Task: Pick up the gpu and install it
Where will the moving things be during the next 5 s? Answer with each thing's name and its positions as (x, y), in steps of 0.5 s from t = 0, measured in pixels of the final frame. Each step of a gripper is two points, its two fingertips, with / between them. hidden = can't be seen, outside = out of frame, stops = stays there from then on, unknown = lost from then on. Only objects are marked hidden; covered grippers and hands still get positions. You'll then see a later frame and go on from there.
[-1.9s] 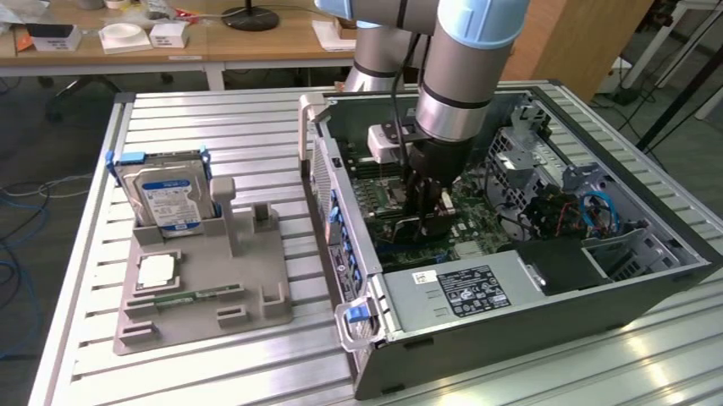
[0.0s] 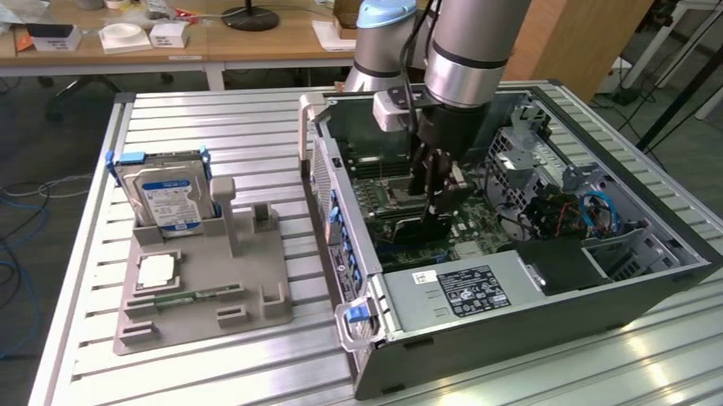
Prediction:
gripper: (415, 195)/(428, 219) (415, 195)/(427, 219) (418, 201)/(424, 215) (420, 207)/(421, 209) (421, 208)/(421, 208) (421, 208)/(421, 208) (421, 208)/(421, 208) (420, 210)/(420, 210) (416, 215)/(416, 215) stops

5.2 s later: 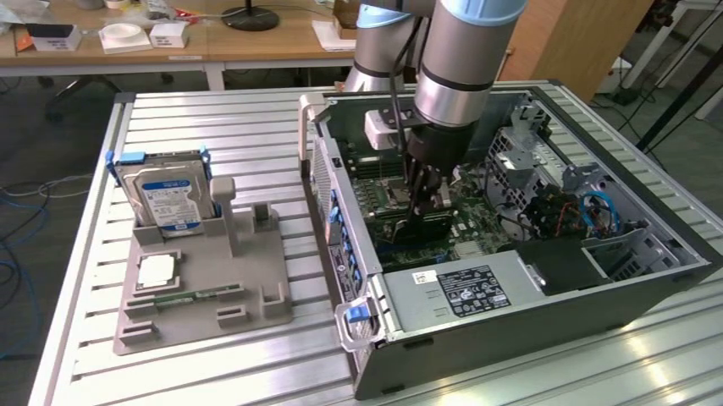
gripper: (413, 219)/(414, 219) (413, 221)/(413, 221) (413, 219)/(413, 219) (414, 214)/(414, 214) (409, 213)/(409, 213) (398, 215)/(398, 215) (392, 215)/(392, 216) (385, 216)/(385, 216) (382, 215)/(382, 215) stops

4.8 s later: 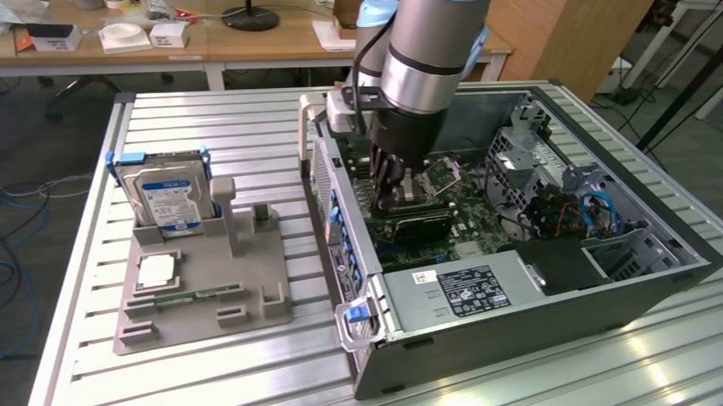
gripper: (378, 214)/(378, 215) (376, 213)/(376, 214) (374, 212)/(374, 212) (374, 212)/(374, 212) (373, 212)/(373, 212) (371, 212)/(371, 212) (367, 212)/(367, 212) stops

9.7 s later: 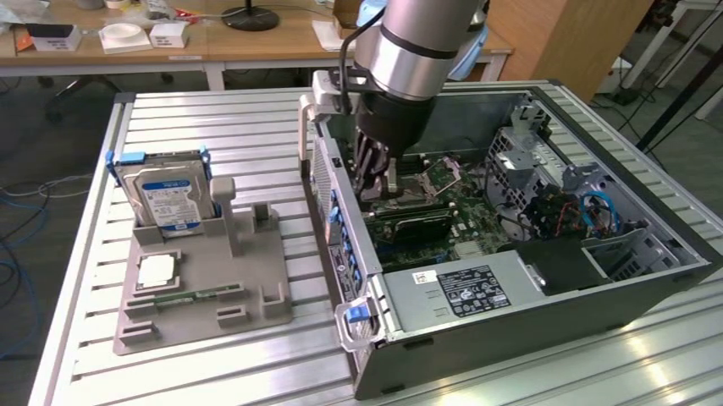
gripper: (360, 208)/(360, 209) (357, 209)/(357, 209) (357, 209)/(357, 209) (357, 210)/(357, 210) (357, 211)/(357, 211) (357, 212)/(357, 212) (357, 212)/(357, 212) (357, 210)/(357, 210) (360, 209)/(361, 209) (367, 209)/(367, 209) (378, 208)/(379, 208)

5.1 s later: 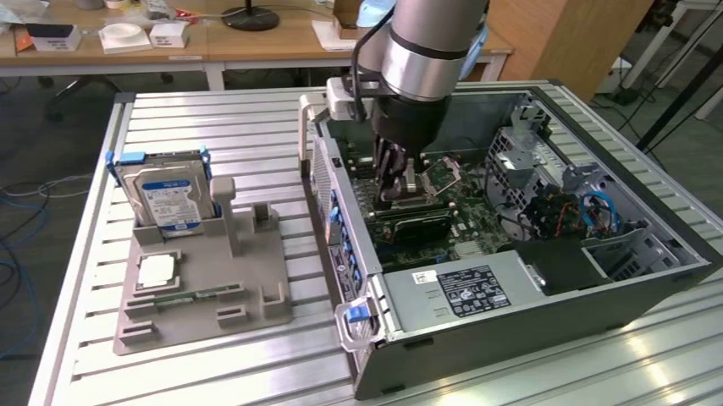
gripper: (381, 207)/(381, 208) (394, 206)/(394, 206) (405, 206)/(405, 206) (414, 207)/(414, 208) (416, 208)/(416, 208) (415, 211)/(415, 212) stops

